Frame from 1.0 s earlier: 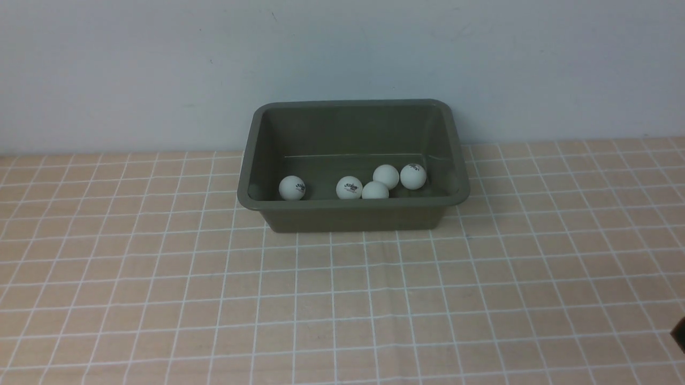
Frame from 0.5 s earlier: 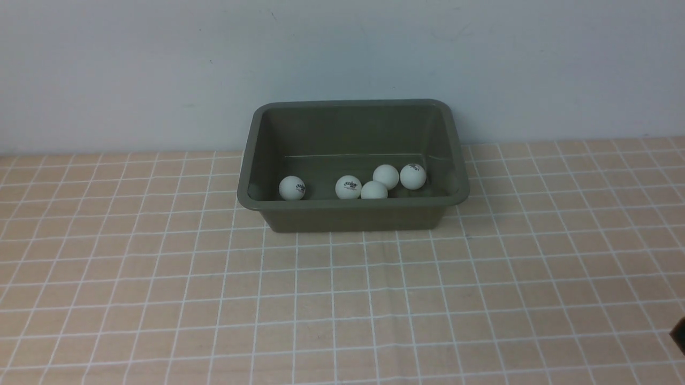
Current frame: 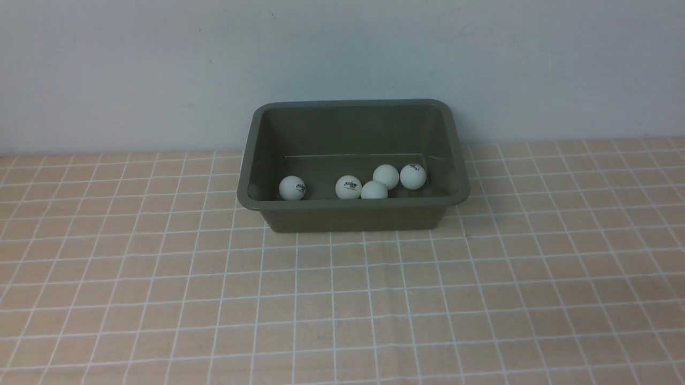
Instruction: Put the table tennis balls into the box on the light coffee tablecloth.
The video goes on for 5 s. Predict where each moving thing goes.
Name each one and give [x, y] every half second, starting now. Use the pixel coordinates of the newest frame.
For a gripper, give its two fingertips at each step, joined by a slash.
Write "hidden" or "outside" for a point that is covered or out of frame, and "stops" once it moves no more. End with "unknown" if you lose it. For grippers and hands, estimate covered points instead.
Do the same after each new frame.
robot's left gripper: outside outside outside outside outside outside outside/[5, 199] outside outside outside outside

